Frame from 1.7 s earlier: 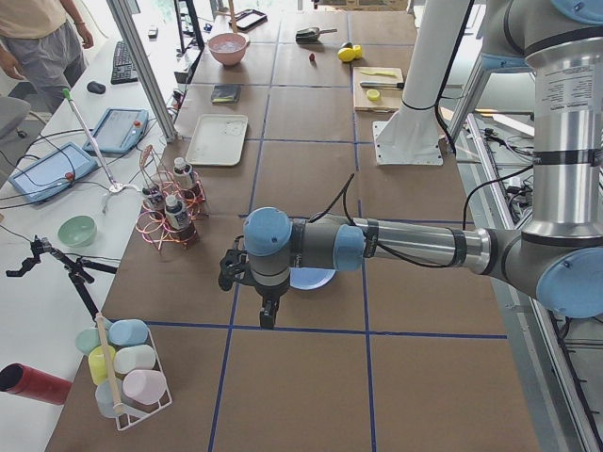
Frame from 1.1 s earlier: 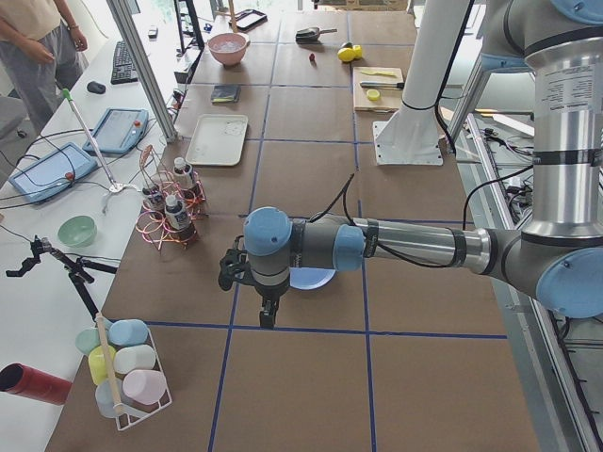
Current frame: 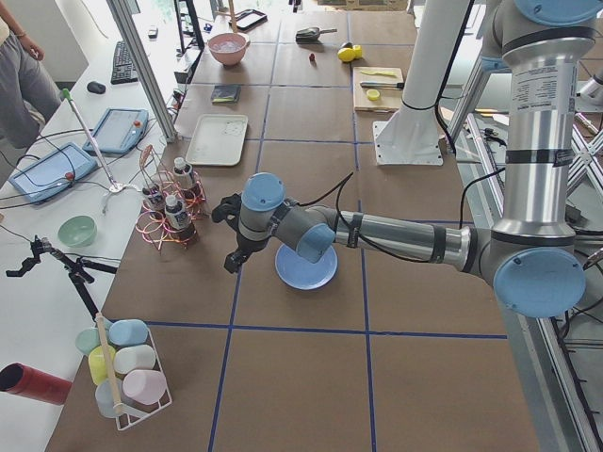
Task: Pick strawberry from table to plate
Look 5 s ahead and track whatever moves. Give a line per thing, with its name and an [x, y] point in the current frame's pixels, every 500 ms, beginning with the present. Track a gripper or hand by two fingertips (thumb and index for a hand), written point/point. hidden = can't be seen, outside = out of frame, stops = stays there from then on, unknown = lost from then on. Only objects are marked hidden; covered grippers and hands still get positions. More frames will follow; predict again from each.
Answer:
blue plate: [306, 265] [306, 263] [306, 261] [306, 257] [303, 244] [298, 213] [296, 171] [303, 149] [308, 139] stops
hand on the left: outside outside outside [60, 49]/[58, 55] [45, 57]/[43, 63] [43, 59]/[40, 65] [50, 55]/[47, 61] stops
hand on the right: [34, 56]/[40, 60] [44, 46]/[49, 51] [55, 37]/[58, 42] [64, 30]/[67, 34] [68, 32]/[71, 36] [69, 33]/[72, 37] [67, 33]/[70, 37] [72, 34]/[75, 39] stops
robot's left gripper: [235, 266]/[259, 246] [249, 264]/[273, 247] [272, 283]/[282, 268] [286, 293]/[292, 280] [292, 282]/[292, 281] [281, 235]/[282, 234] [282, 175]/[282, 174] [296, 156]/[296, 155] [301, 154]/[303, 150] [289, 160]/[297, 143] [266, 186]/[275, 167]
robot's right gripper: [296, 19]/[292, 12] [296, 24]/[292, 17] [297, 26]/[293, 19] [298, 26]/[294, 19] [298, 26]/[294, 19] [298, 26]/[293, 19] [298, 26]/[293, 19] [297, 26]/[293, 19] [296, 25]/[292, 18] [294, 23]/[289, 17] [291, 29]/[284, 23]

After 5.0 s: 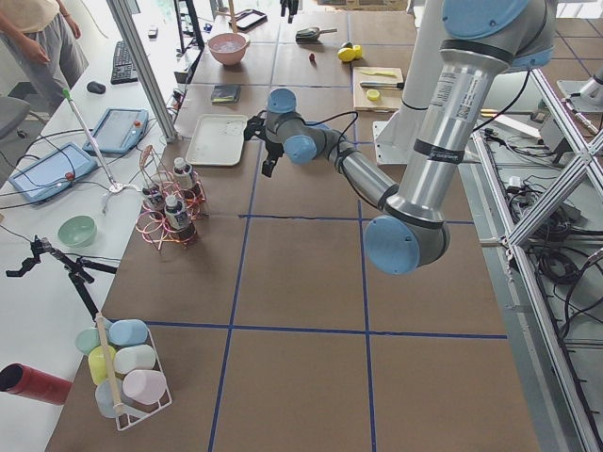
red strawberry: [312, 57] [312, 57] [312, 57] [312, 57] [312, 57] [312, 57] [312, 57] [309, 70] [304, 87] [300, 104] [306, 126]
robot's left gripper: [267, 181]/[278, 162] [239, 241]/[251, 218] [256, 325]/[271, 294] [270, 345]/[282, 312] [272, 347]/[284, 313] [272, 345]/[283, 311] [272, 340]/[283, 307] [272, 340]/[283, 306] stops
robot's right gripper: [291, 28]/[284, 22] [291, 30]/[284, 25] [291, 31]/[284, 25] [293, 32]/[287, 26] [305, 45]/[300, 38] [311, 61]/[306, 54] [314, 65]/[310, 59] [310, 65]/[308, 62] [298, 78]/[296, 76] [301, 113]/[300, 109] [307, 138]/[307, 134]

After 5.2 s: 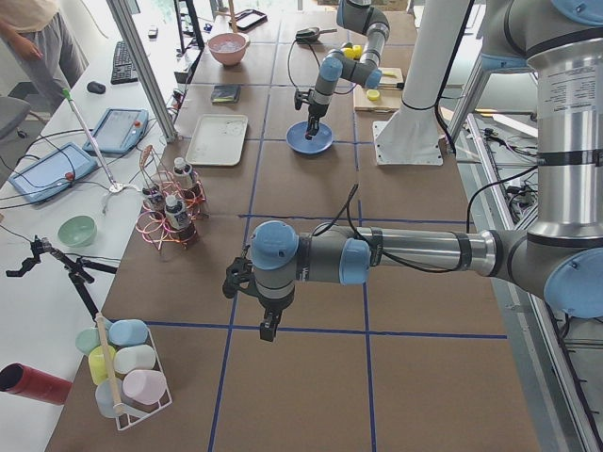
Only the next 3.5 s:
robot's right gripper: [308, 141]/[308, 137] [308, 142]/[307, 132] [291, 112]/[290, 102] [281, 62]/[276, 53] [294, 22]/[290, 13] [313, 14]/[311, 6] [316, 16]/[315, 7] [319, 17]/[318, 9]

